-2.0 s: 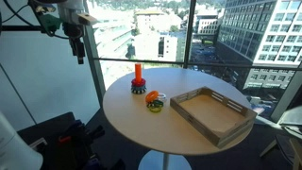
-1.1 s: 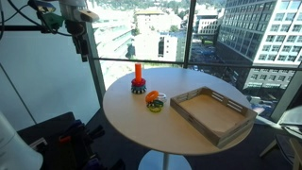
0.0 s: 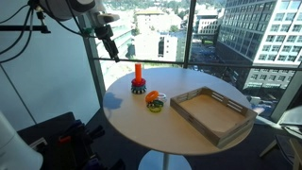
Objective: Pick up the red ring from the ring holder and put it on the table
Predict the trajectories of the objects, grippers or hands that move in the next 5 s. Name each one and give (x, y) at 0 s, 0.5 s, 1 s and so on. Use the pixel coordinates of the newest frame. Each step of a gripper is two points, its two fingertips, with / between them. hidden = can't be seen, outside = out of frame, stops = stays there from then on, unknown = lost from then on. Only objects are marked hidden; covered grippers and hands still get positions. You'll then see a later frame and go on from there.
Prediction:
gripper: (118, 62)/(113, 59) (126, 69)/(121, 65) (129, 69)/(123, 65) (131, 76)/(127, 71) (133, 80)/(128, 75) (135, 82)/(131, 77) stops

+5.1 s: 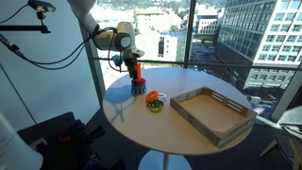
red ring: (139, 82) (138, 83) (137, 83) (137, 83) (137, 83) (138, 83) (139, 83) (142, 83) (143, 81) (143, 76) (144, 69)
gripper: (135, 84)/(132, 78) (133, 84)/(129, 79) (130, 87)/(128, 81) (131, 88)/(129, 82) (133, 88)/(130, 82) (135, 87)/(132, 81) (137, 87)/(134, 81) (139, 88)/(136, 83) (140, 87)/(137, 82) (140, 82)/(138, 77) (140, 74)/(137, 69)

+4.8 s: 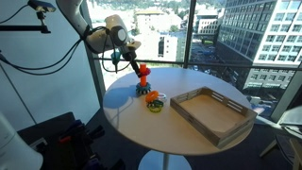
red ring: (144, 72) (143, 64) (144, 59) (147, 61) (150, 70) (149, 84) (147, 95) (144, 101) (142, 106) (141, 110) (140, 111)
gripper: (140, 77)/(138, 72) (139, 69)/(137, 64) (139, 64)/(137, 58) (142, 66)/(141, 60) (145, 76)/(145, 69) (142, 90)/(144, 83) (139, 101)/(141, 95) (135, 109)/(137, 102) (133, 113)/(135, 106) stops

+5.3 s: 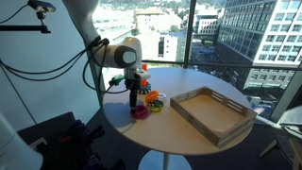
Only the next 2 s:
gripper: (134, 113)/(135, 106) (134, 103)/(134, 97) (130, 91)/(128, 86) (127, 75)/(123, 72) (125, 66)/(121, 63)

